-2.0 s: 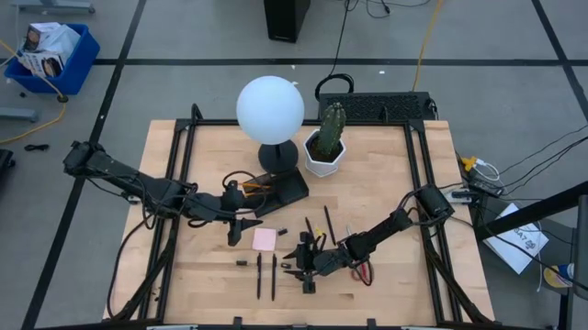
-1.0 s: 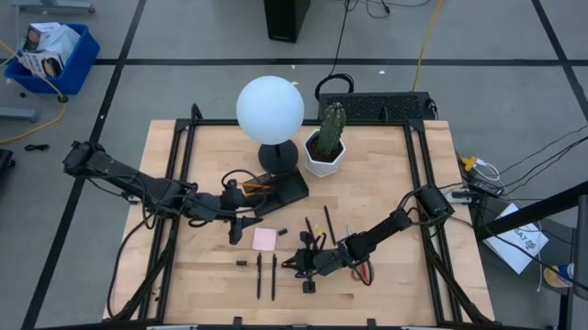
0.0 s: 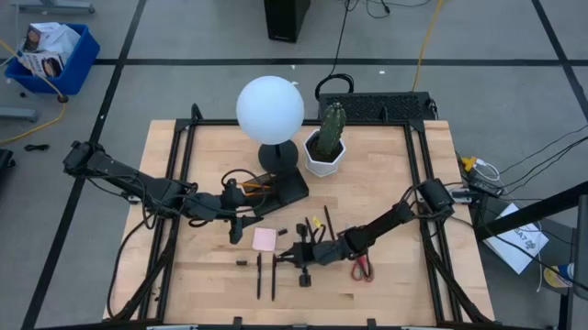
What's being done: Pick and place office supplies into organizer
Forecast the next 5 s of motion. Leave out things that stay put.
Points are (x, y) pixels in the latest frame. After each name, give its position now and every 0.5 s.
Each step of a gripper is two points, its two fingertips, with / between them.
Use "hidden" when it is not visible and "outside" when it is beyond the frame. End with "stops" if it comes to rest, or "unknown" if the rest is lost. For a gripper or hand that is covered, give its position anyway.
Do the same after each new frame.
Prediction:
small black eraser with white marking: (278, 259) (270, 229) (264, 208) hidden hidden hidden hidden hidden hidden hidden hidden
robot's right gripper: (277, 257)/(277, 256) (268, 226)/(268, 226) (268, 201)/(268, 201) (268, 197)/(269, 197) (268, 196)/(269, 194) (267, 207)/(268, 202) (269, 227)/(268, 222) (282, 244)/(279, 235) (282, 237)/(279, 227) (284, 229)/(282, 219) (285, 229)/(283, 219)

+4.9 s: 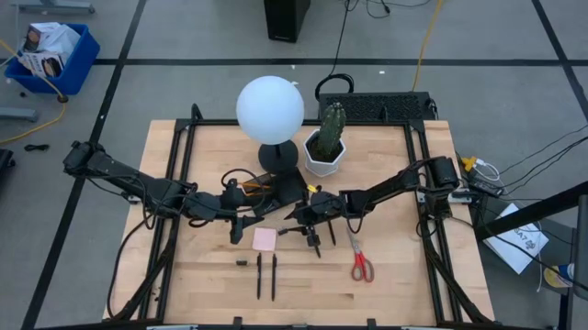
small dark eraser: (282, 232) (282, 232) (282, 232) (282, 232) (282, 232) (282, 232) (282, 232) (279, 230) (270, 222) (258, 208) (259, 206)
robot's right gripper: (285, 229)/(283, 219) (285, 229)/(283, 219) (284, 230)/(282, 221) (282, 231)/(280, 221) (279, 231)/(277, 222) (279, 232)/(278, 222) (279, 230)/(279, 225) (279, 229)/(278, 228) (271, 216)/(271, 216) (264, 198)/(264, 198) (267, 197)/(267, 197)

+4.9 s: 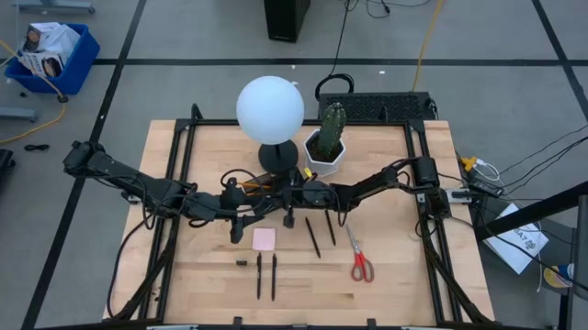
robot's left gripper: (262, 202)/(264, 216) (262, 202)/(264, 216) (262, 205)/(264, 219) (253, 219)/(254, 235) (229, 242)/(227, 257) (230, 250)/(226, 264) (237, 252)/(235, 266) (241, 253)/(239, 267) (242, 252)/(241, 266) (242, 256)/(241, 265) (242, 258)/(242, 258)
robot's right gripper: (267, 196)/(267, 196) (267, 199)/(267, 198) (267, 200)/(268, 194) (276, 226)/(276, 219) (283, 248)/(282, 242) stops

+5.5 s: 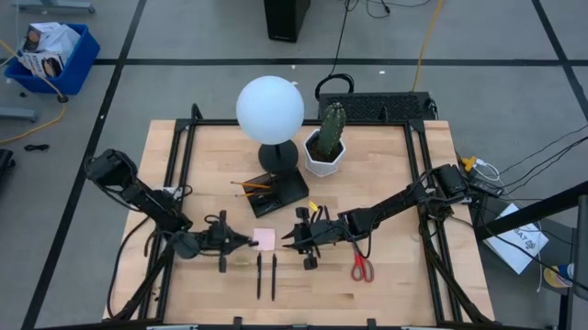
small dark eraser: (254, 244) (262, 218) (267, 206) stops
robot's left gripper: (251, 240)/(251, 241) (260, 213)/(260, 214) (262, 199)/(263, 200) (262, 200)/(263, 202) (265, 217)/(265, 219) (249, 255)/(246, 267) (234, 257)/(232, 270) (236, 257)/(235, 270) (239, 255)/(239, 267) (240, 257)/(240, 267) (240, 262)/(240, 263)

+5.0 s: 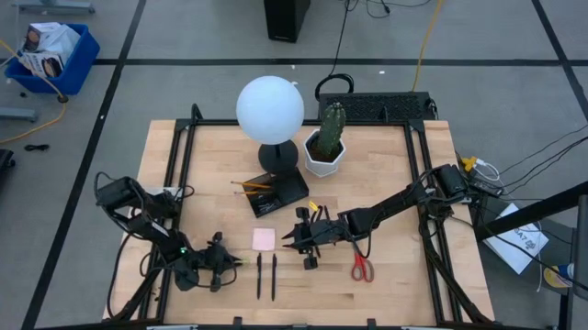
small pale yellow eraser: (243, 261) (247, 250) (251, 236) (257, 215) (263, 201) (263, 200) (263, 201) (263, 205) stops
robot's left gripper: (240, 262)/(240, 263) (245, 250)/(245, 251) (250, 236)/(250, 237) (257, 211)/(258, 212) (263, 197)/(263, 198) (263, 196)/(263, 197) (263, 196)/(264, 197) (262, 194)/(264, 198) (262, 193)/(266, 201) (263, 195)/(268, 206) (265, 201)/(269, 214)

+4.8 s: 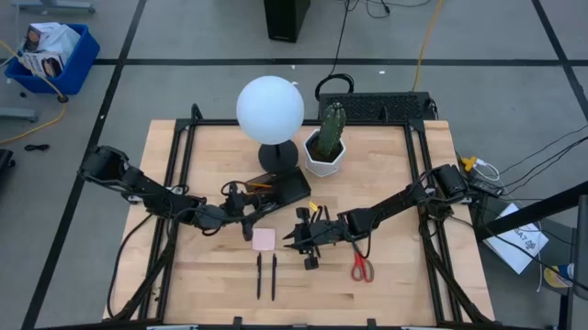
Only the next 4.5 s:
robot's left gripper: (264, 200)/(269, 211) (264, 199)/(269, 212) (265, 206)/(267, 221) (264, 231)/(261, 246) stops
robot's right gripper: (283, 245)/(283, 239) (283, 245)/(283, 239) (284, 245)/(283, 239) (292, 240)/(292, 235) (303, 253)/(304, 247) (326, 288)/(327, 283) (353, 294)/(356, 290) (374, 271)/(378, 268) stops

